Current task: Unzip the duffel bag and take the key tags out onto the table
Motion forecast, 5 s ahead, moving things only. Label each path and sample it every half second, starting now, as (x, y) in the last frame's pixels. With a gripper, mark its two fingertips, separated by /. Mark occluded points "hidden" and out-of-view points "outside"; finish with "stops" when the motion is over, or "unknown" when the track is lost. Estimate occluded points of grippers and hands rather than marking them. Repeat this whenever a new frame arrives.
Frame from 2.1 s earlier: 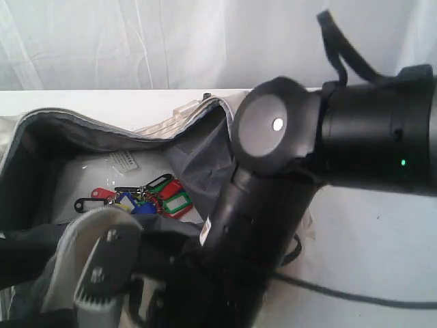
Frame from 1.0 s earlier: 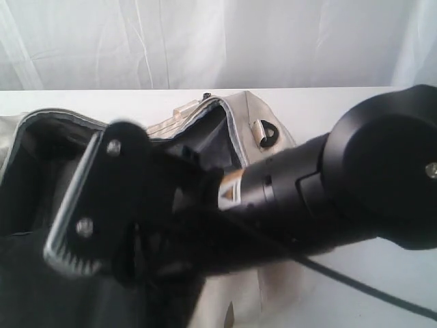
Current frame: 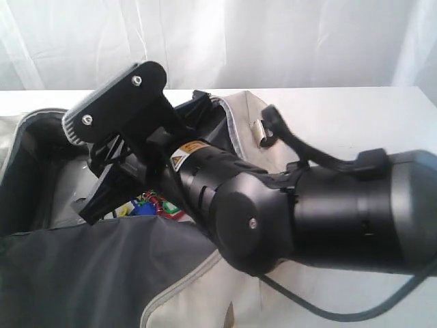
bunch of colorful key tags: (137, 200) (137, 200) (135, 201) (132, 197) (149, 118) (318, 88) (406, 168) (383, 218) (348, 219) (358, 221) (362, 224)
robot's right gripper: (93, 147)/(128, 116) (99, 195)/(138, 161) (120, 208)/(157, 176) (135, 197)/(138, 195) (117, 45)/(119, 44) outside (414, 87)/(416, 86) (376, 170)/(378, 170) (370, 188)/(371, 187) (362, 195)/(386, 186) (383, 144)/outside

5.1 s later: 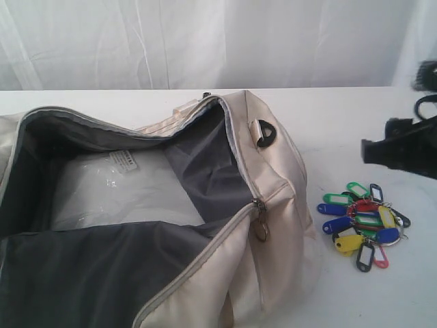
robot's right gripper: (394, 125)/outside outside outside stops

